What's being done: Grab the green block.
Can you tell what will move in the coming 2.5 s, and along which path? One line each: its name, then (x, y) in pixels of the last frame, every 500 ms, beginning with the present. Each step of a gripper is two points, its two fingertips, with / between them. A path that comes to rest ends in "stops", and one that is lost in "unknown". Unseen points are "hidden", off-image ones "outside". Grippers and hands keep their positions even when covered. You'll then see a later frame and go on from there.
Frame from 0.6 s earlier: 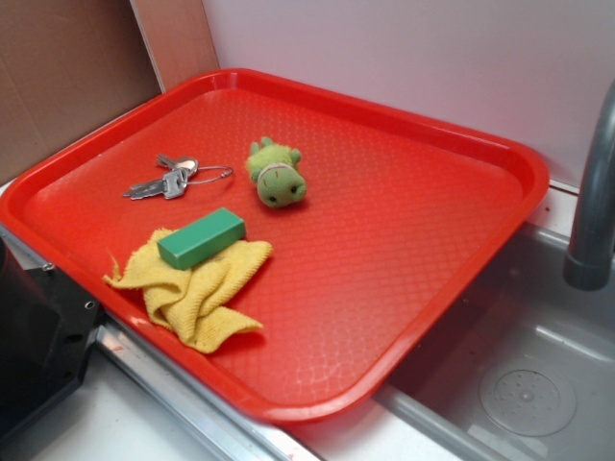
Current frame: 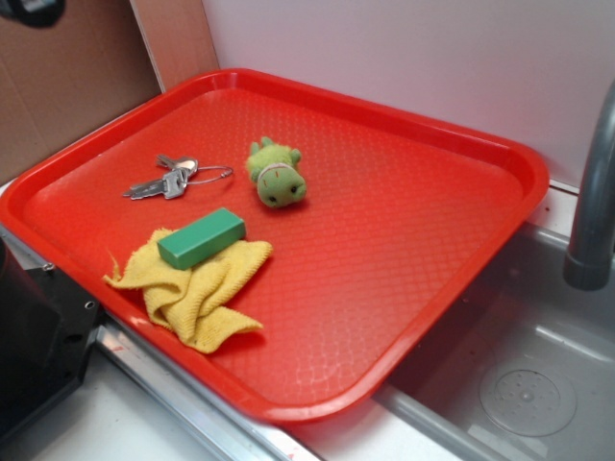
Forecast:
green block: (202, 238) (202, 238) (202, 238) (202, 238) (203, 239) (184, 206)
robot's right gripper: outside/(46, 15) (63, 99)/(118, 119) (121, 193)/(178, 215) (183, 218)/(239, 240) (210, 230)/(248, 250) (195, 207)/(233, 224)

